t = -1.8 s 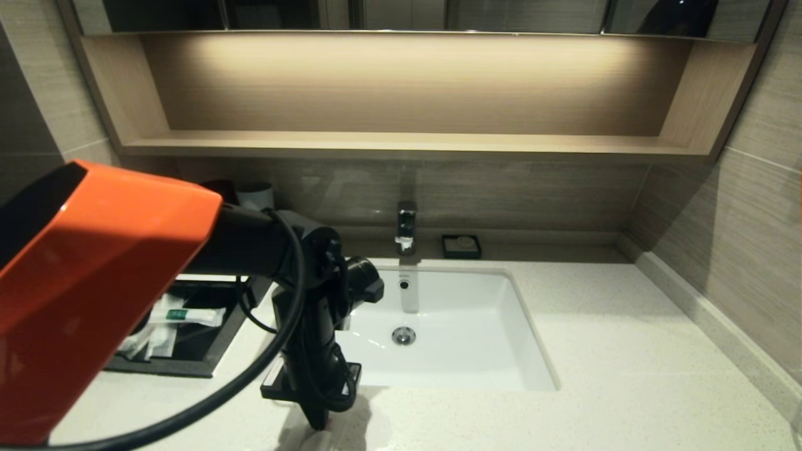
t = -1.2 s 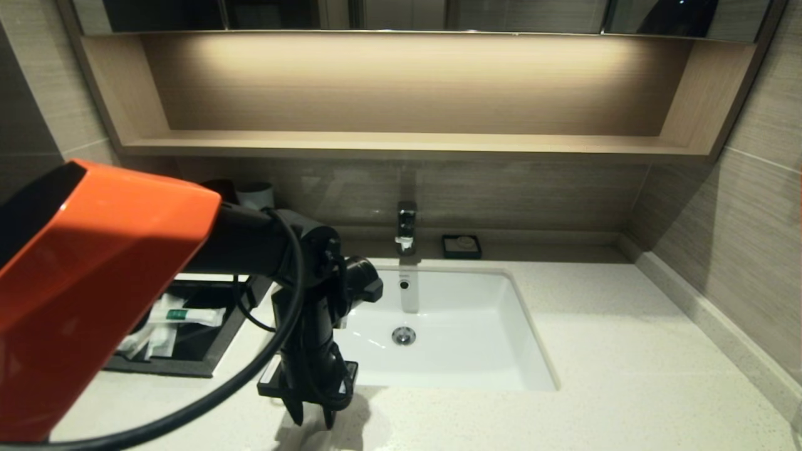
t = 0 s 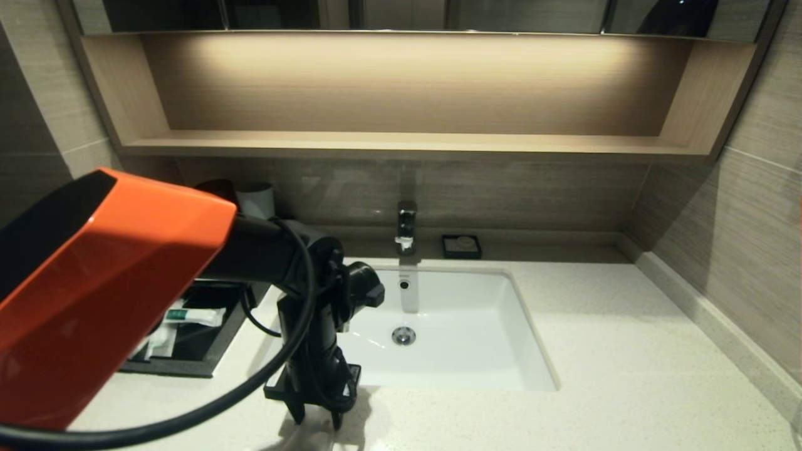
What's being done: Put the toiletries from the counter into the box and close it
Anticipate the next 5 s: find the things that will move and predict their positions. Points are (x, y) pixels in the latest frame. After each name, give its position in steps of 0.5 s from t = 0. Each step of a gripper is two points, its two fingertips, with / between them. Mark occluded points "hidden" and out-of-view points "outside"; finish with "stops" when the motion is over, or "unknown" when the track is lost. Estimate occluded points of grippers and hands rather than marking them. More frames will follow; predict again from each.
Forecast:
small white toiletry packet: (316, 437) (313, 429) (236, 365) (151, 330) (141, 334) (147, 338) (154, 340) (163, 338) stops
robot's left gripper: (300, 420)/(332, 426) (321, 404)/(323, 404) (242, 335)/(244, 335) (154, 302)/(156, 302) (144, 316)/(146, 315) (150, 319)/(152, 319) (161, 322)/(163, 322) (148, 327)/(189, 320) (125, 312)/(167, 306) (119, 294)/(121, 294) (91, 301)/(93, 300)

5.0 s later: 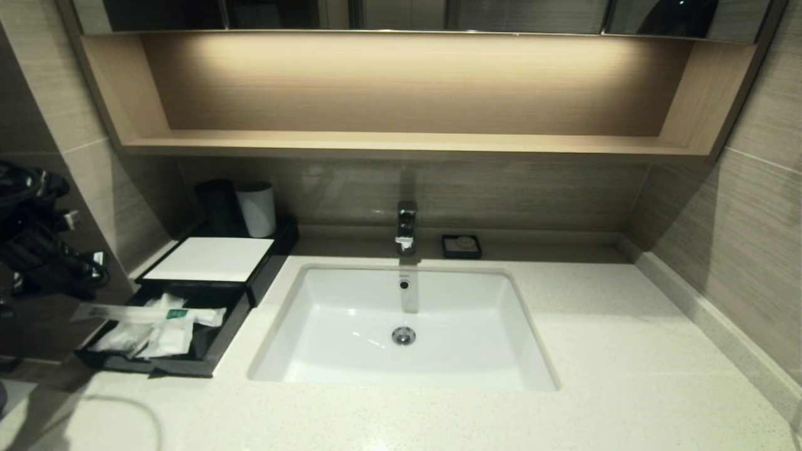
small white toiletry packet: (169, 338) (178, 336) (186, 335) (192, 332) (198, 329) stops
robot's left gripper: (91, 301)/(93, 300) (94, 321)/(96, 320) (104, 338)/(106, 338) (134, 332)/(135, 332) (114, 300)/(116, 299) (55, 376)/(58, 375) (50, 398)/(52, 398) (108, 338)/(110, 337) (114, 317)/(116, 316) (91, 314)/(93, 314) (147, 292)/(148, 292)

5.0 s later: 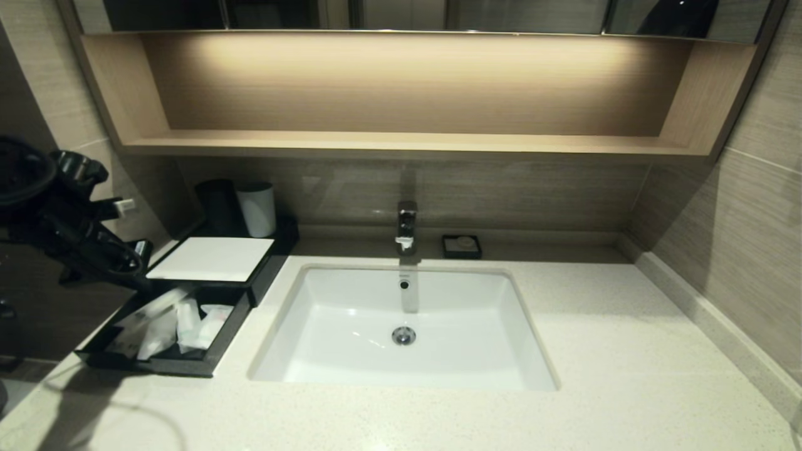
robot's left gripper: (147, 292)/(148, 292) (158, 309)/(160, 309) (146, 323)/(147, 322) (138, 314)/(140, 314) (120, 287)/(122, 286) (113, 296)/(115, 296) (125, 315)/(127, 314) (127, 332)/(128, 332) (125, 324)/(127, 324) (104, 299)/(106, 298) (111, 311)/(113, 310)

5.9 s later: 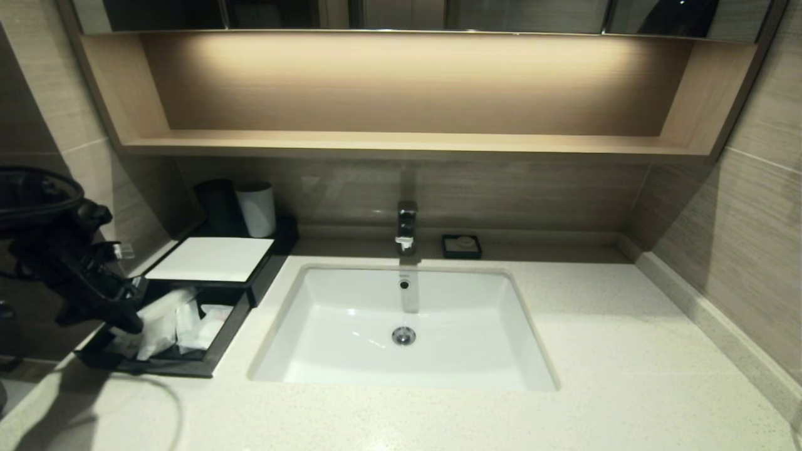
narrow white toiletry sachet: (160, 332) (160, 332) (160, 332) (160, 332) (160, 332) (160, 332) (160, 332) (160, 332) (160, 332) (163, 331) (179, 325)
robot's left gripper: (138, 334)/(140, 334) (134, 326)/(136, 326) (76, 362)/(78, 361) (52, 390)/(54, 389) (72, 397)/(74, 396) (97, 381)/(99, 380) (91, 353)/(93, 352) (113, 327)/(115, 326) (125, 333)/(127, 333) (133, 342)/(135, 342) (154, 340)/(156, 340)

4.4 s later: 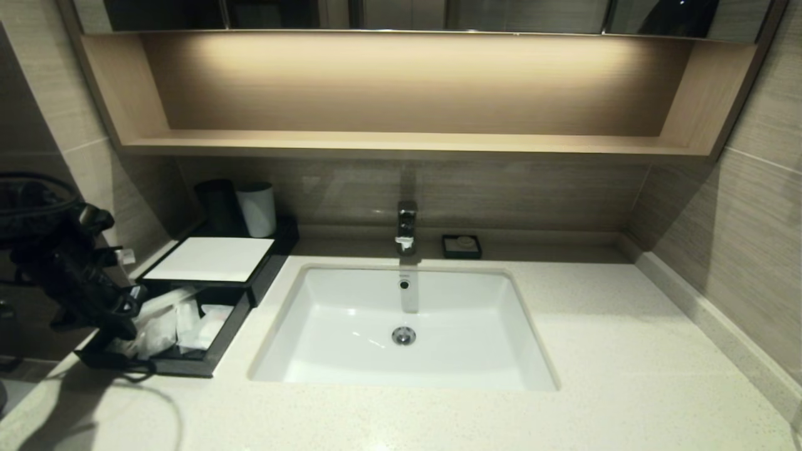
small white toiletry packet: (202, 327) (207, 320) stops
narrow white toiletry sachet: (160, 332) (176, 326) (191, 321) (191, 321) (186, 323) (186, 323) (183, 325) stops
robot's left gripper: (131, 341)/(133, 340) (147, 342)/(148, 342) (176, 335)/(177, 335) (183, 332)/(184, 332) (147, 315)/(148, 315) (156, 296)/(157, 296) (162, 312)/(163, 311) (159, 320)/(161, 320) (155, 293)/(157, 292) (120, 295)/(121, 295) (69, 353)/(71, 352)

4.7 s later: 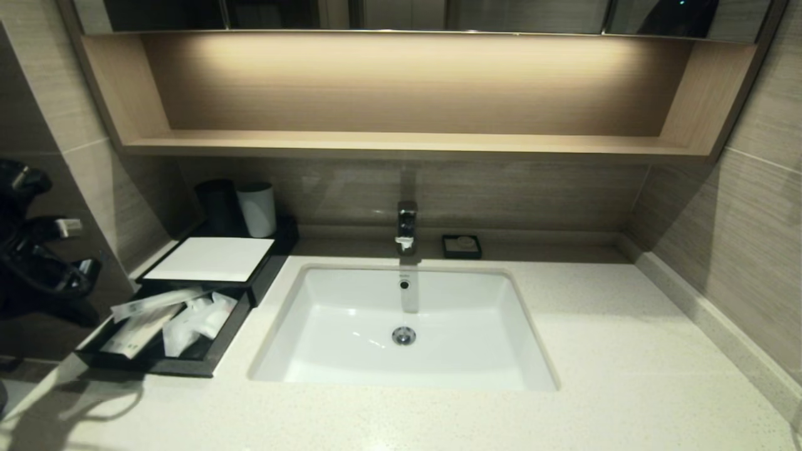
small white toiletry packet: (209, 316) (209, 316) (209, 316) (209, 316) (209, 316) (211, 311) (214, 305) (215, 299) (215, 296) hidden hidden
narrow white toiletry sachet: (180, 330) (180, 330) (180, 330) (180, 330) (180, 330) (185, 322) (193, 311) (199, 302) (203, 297) hidden hidden
long white toiletry packet: (140, 331) (140, 331) (140, 331) (140, 331) (140, 331) (147, 323) (157, 310) (164, 300) (168, 294) hidden hidden
black box drawer: (164, 330) (164, 330) (164, 330) (164, 330) (164, 330) (171, 321) (182, 309) (191, 297) (200, 287) (207, 278) (212, 273)
robot's left gripper: (95, 327)/(97, 326) (71, 358)/(73, 357) (71, 371)/(73, 370) (74, 381)/(76, 381) (88, 375)/(90, 375) (110, 364)/(112, 363) (118, 348)/(120, 348) (140, 326)/(141, 325) (155, 307)/(157, 306) (157, 299)/(158, 298) (160, 287)/(161, 287)

